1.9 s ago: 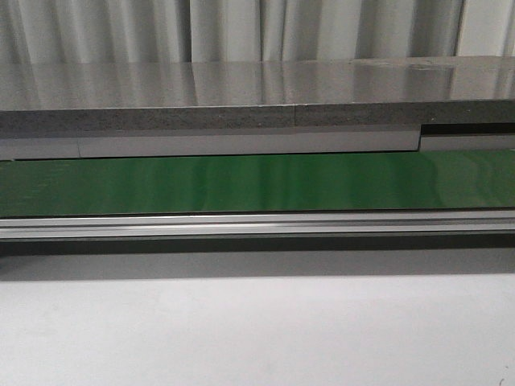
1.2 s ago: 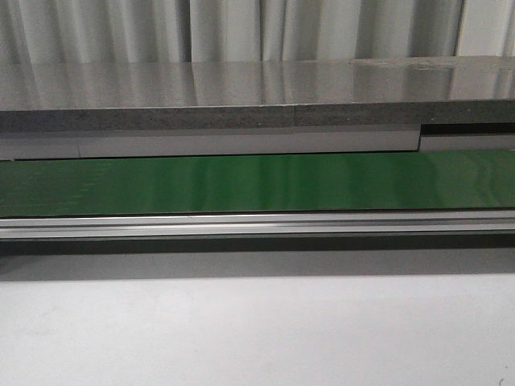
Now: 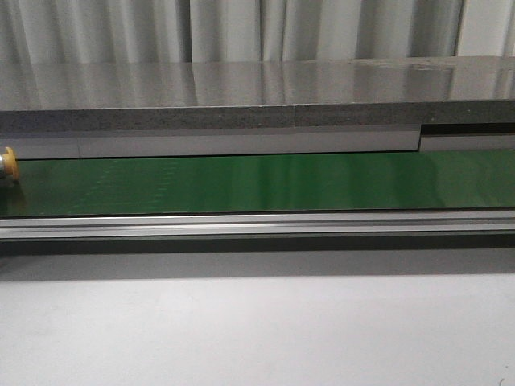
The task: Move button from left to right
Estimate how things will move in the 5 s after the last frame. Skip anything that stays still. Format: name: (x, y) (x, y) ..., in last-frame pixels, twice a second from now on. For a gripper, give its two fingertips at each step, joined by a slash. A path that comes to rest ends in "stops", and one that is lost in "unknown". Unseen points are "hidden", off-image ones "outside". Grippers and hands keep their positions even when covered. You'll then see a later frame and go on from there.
yellow-capped push button: (2, 166) (14, 175) (41, 177) (69, 178) (100, 178) (131, 178) (163, 177) (197, 176) (233, 176) (268, 175) (300, 174)
robot's right gripper: outside outside outside outside outside outside outside outside outside outside (496, 79)/outside

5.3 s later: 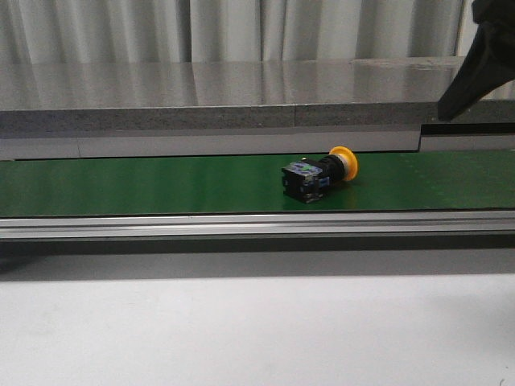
yellow-capped push button: (319, 174) (354, 173) (389, 173) (391, 168) hidden hidden hidden hidden hidden hidden hidden
robot's right gripper: (455, 117)/outside (382, 136)/(444, 168) (358, 148)/(415, 179) (367, 169)/(404, 189) (367, 160)/(402, 179) (474, 109)/(513, 126) outside outside outside outside outside

